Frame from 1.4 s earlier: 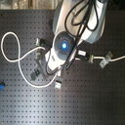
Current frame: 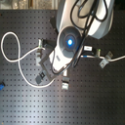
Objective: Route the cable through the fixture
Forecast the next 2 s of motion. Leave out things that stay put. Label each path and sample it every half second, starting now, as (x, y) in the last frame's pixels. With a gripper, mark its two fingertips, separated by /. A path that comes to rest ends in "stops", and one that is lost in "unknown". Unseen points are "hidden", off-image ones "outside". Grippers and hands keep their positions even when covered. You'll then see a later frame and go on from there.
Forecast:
robot gripper: (67, 55)/(69, 56) (64, 52)/(67, 53) (64, 52)/(67, 52) (62, 50)/(64, 51) (60, 50)/(63, 51)

